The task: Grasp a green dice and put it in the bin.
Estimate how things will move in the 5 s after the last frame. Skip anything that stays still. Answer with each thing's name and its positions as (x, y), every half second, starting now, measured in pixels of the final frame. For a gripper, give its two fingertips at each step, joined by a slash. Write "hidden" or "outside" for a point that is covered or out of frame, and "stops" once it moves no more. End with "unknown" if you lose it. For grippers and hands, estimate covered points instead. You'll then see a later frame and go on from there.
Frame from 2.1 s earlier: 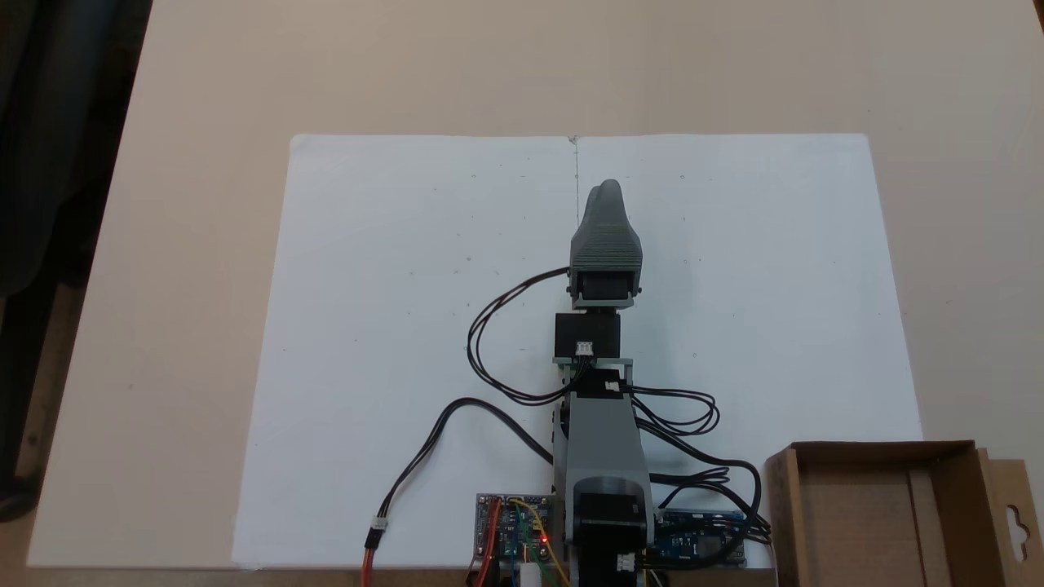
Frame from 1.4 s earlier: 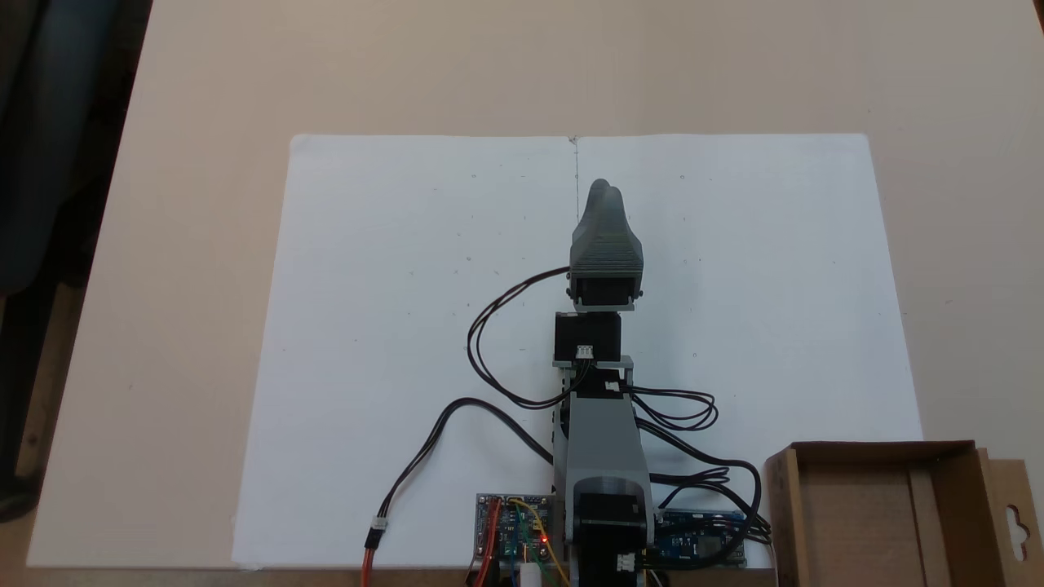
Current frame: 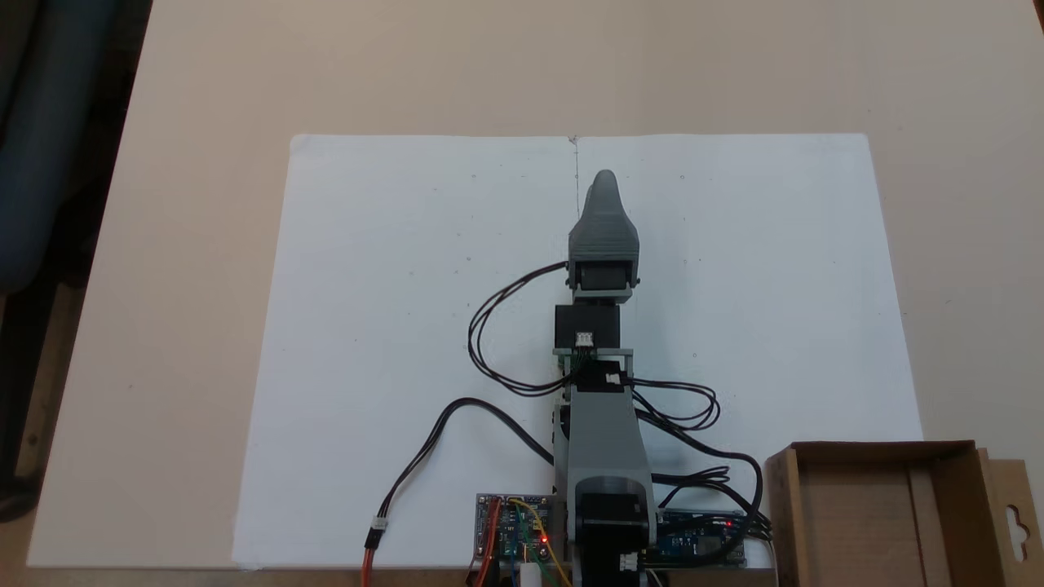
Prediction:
gripper: (606, 167)/(599, 170) (609, 67)/(602, 107) (607, 104)/(601, 165) (608, 212)/(602, 276) (596, 212)/(593, 277) (594, 244)/(589, 306) (590, 266)/(586, 325) (583, 263)/(578, 322) (578, 269)/(572, 327) stops

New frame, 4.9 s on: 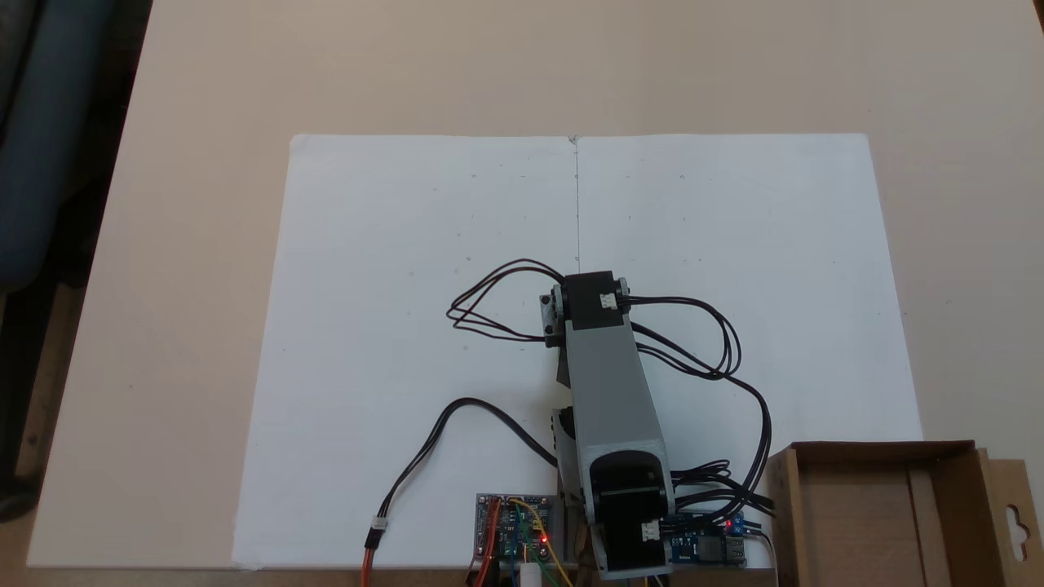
gripper: (577, 275)/(571, 331) (575, 277)/(570, 331) (577, 275)/(571, 326) (576, 295)/(571, 329) (575, 299)/(572, 326) (659, 146)/(649, 177) (943, 309)/(910, 333) (1000, 479)/(960, 492) (1013, 487)/(960, 502) outside/(975, 392) (779, 46)/(746, 111)

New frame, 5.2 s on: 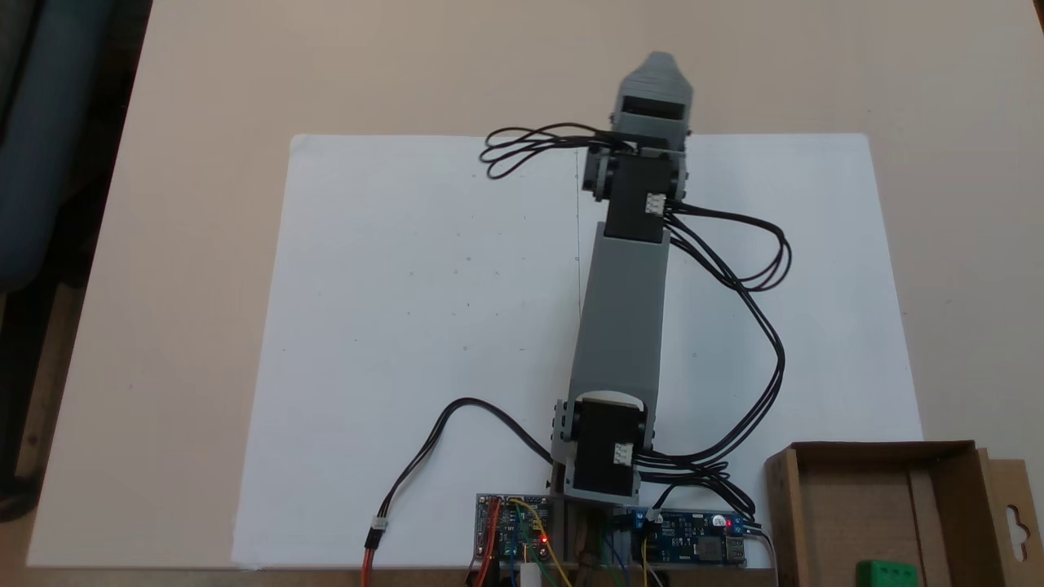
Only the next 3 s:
gripper: (646, 12)/(633, 81) (585, 95)/(581, 155) (607, 104)/(600, 154) (601, 169)/(595, 210) (604, 182)/(597, 209) (609, 191)/(602, 190) (606, 194)/(599, 190)

